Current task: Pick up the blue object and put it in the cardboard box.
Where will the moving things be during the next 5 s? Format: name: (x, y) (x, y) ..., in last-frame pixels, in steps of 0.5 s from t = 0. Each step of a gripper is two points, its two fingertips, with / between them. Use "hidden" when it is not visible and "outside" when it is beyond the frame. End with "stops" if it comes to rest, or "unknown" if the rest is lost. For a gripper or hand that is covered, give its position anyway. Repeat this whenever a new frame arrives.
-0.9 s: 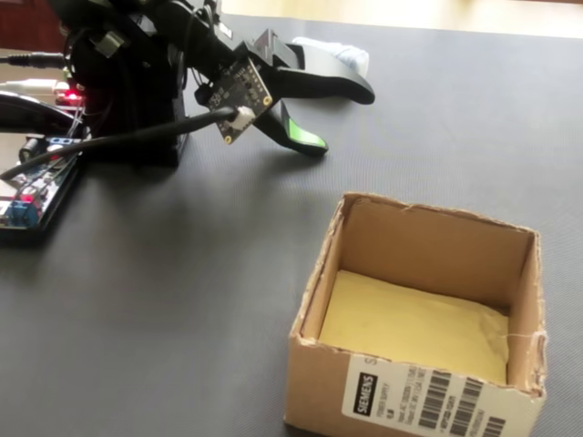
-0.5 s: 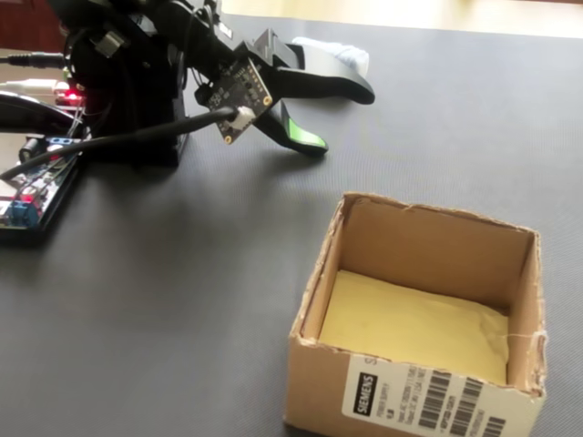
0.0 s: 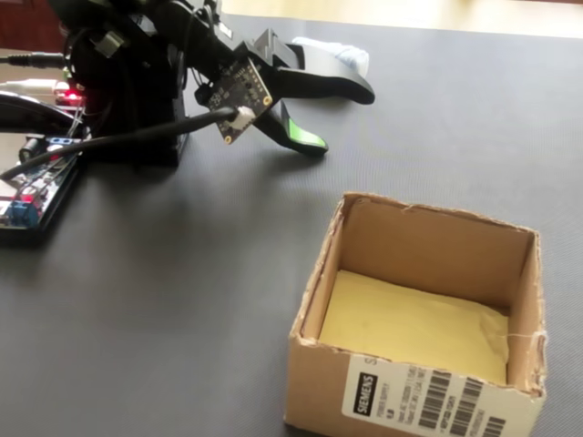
light blue yarn-wrapped block: (328, 66) (328, 66) (328, 66) (328, 66) (328, 66) (328, 66) (328, 66) (328, 66) (333, 64) (344, 60) (356, 66)
black robot gripper: (325, 150)/(372, 99) (325, 150)/(372, 99) (325, 150)/(372, 99) (325, 150)/(372, 99) (320, 136)/(363, 82) (304, 115)/(340, 56) (292, 100)/(323, 39) (294, 80)/(325, 18) (303, 87)/(342, 33) (323, 78)/(351, 41) (335, 86)/(366, 44)

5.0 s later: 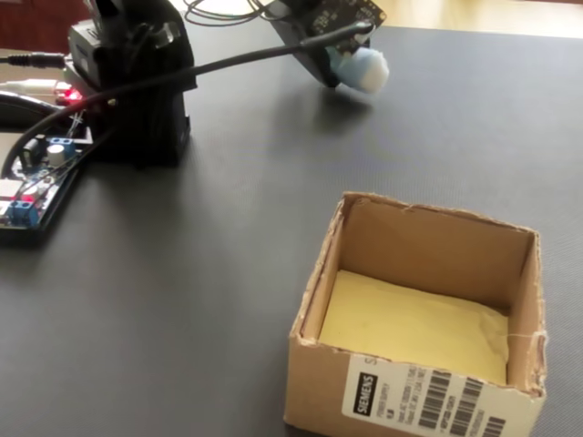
light blue yarn-wrapped block: (356, 66) (382, 62) (395, 84) (409, 106) (445, 138) (444, 260) (441, 333) (436, 334) stops
black robot gripper: (335, 86)/(366, 44) (366, 85)/(402, 43) (374, 104)/(420, 67) (382, 123)/(437, 91) (410, 151)/(477, 126) (426, 191)/(479, 155) (427, 190)/(471, 143) (403, 128)/(447, 70) (360, 115)/(406, 56) (329, 139)/(374, 86) (324, 143)/(369, 91)

